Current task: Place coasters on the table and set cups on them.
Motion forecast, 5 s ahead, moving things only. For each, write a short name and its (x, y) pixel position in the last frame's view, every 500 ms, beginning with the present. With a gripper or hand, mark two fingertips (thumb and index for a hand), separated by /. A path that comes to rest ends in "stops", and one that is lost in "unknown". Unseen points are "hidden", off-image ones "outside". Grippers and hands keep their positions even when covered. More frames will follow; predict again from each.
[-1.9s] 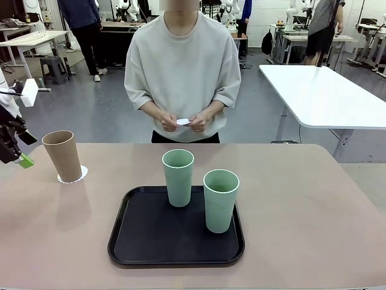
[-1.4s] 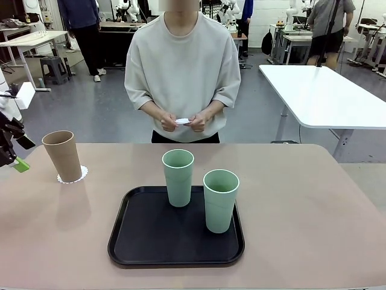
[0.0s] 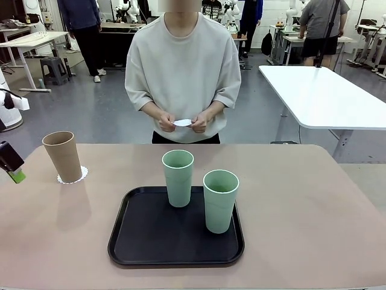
white paper coaster: (183, 123) (183, 122) (184, 124) (183, 123) (182, 145) (183, 163) stops
white paper coaster: (183, 123) (184, 122) (185, 124) (188, 124) (191, 123) (191, 123) (189, 123) (186, 123) (177, 125) (172, 125) (174, 126)
human hand on the left: (174, 120)/(176, 126) (173, 121)/(175, 126) (174, 122)/(176, 127) (173, 120)/(176, 125) (172, 139)/(171, 145) (172, 155)/(168, 162) (171, 155)/(167, 162) (174, 135)/(174, 141) (171, 123)/(171, 128) (167, 124)/(166, 129) (169, 125)/(168, 129)
human hand on the right: (192, 121)/(188, 126) (193, 122)/(188, 127) (193, 123)/(187, 128) (198, 123)/(192, 128) (201, 123)/(197, 127) (200, 123)/(197, 128) (198, 123)/(195, 127) (195, 123)/(192, 128) (183, 124)/(183, 128) (175, 125)/(178, 129) (177, 126)/(180, 129)
robot's left gripper: (20, 180)/outside (22, 170)/(1, 172) outside outside outside outside outside outside outside outside outside

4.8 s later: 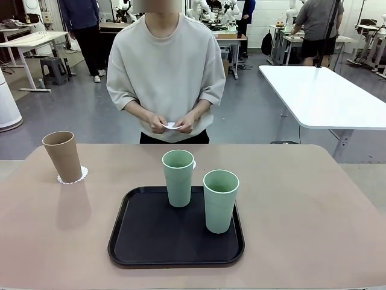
white paper coaster: (171, 126) (177, 126) (180, 125) (181, 124) (181, 124) stops
human hand on the left: (167, 124)/(166, 129) (173, 125)/(171, 130) (176, 125)/(174, 129) (177, 124)/(175, 129) stops
human hand on the right: (174, 126)/(177, 129) (180, 126)/(183, 130) (182, 126)/(186, 129) (183, 125)/(186, 129) (183, 124)/(187, 128) stops
robot's left gripper: outside outside (52, 131)/(44, 121) (96, 149)/(87, 135) (115, 156)/(106, 142) (114, 157)/(105, 143) (133, 150)/(133, 138) (131, 157)/(138, 144) (141, 157)/(145, 142) stops

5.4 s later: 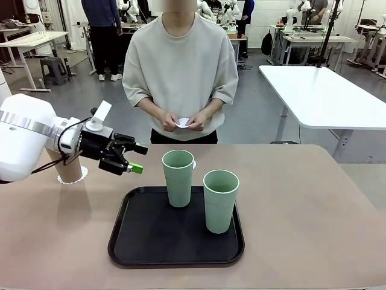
green plastic cup: (179, 178) (179, 178) (179, 178) (179, 178) (179, 178) (179, 178) (179, 178) (179, 178) (179, 178) (179, 174) (179, 170)
robot's left gripper: (143, 170)/(148, 152) (149, 178)/(152, 160) (157, 179)/(158, 163) (161, 188)/(163, 170) (165, 194)/(169, 175) (167, 196)/(171, 177) (169, 198)/(174, 179) (174, 196)/(179, 177) (180, 199)/(185, 180) (188, 194)/(189, 189) (183, 195)/(188, 179)

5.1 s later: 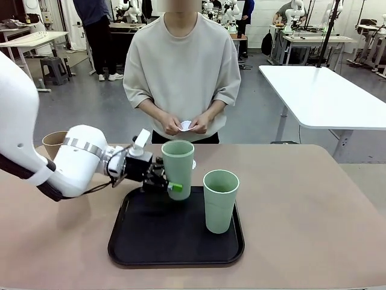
green plastic cup: (179, 170) (173, 134) (175, 131) (180, 128) (182, 118) (183, 109) (183, 110) (184, 118) (183, 125) (182, 131) (182, 136)
robot's left gripper: (183, 189)/(187, 174) (179, 151)/(183, 138) (179, 151)/(183, 138) (188, 147)/(190, 135) (195, 127)/(195, 116) (189, 125)/(189, 115) (189, 125)/(189, 115) (189, 135)/(189, 125) (187, 139)/(189, 129) (186, 146)/(188, 137) (185, 149)/(188, 140)

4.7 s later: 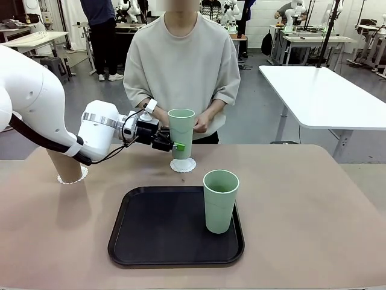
green plastic cup: (182, 134) (182, 137) (182, 141) (183, 143) (183, 145) stops
robot's left gripper: (186, 148)/(188, 139) (185, 150)/(188, 141) (185, 156)/(188, 145) (186, 158)/(189, 147) (187, 159)/(190, 148) (187, 159)/(190, 148) (187, 160)/(190, 149) (186, 160)/(189, 149) (185, 161)/(188, 149) (184, 162)/(188, 150) (182, 164)/(186, 152)

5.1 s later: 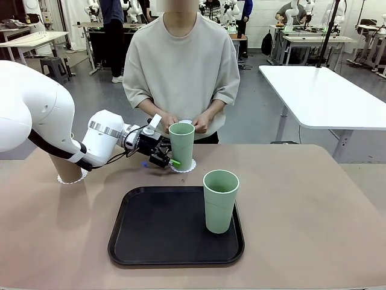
robot's left gripper: (181, 165)/(186, 153) (176, 164)/(181, 151) (168, 158)/(173, 144) (155, 152)/(160, 136) (136, 153)/(141, 134) (97, 167)/(102, 144) (77, 173)/(88, 149) (76, 174)/(86, 150) (77, 175)/(87, 151) (52, 182)/(45, 168) (6, 151)/(3, 157)

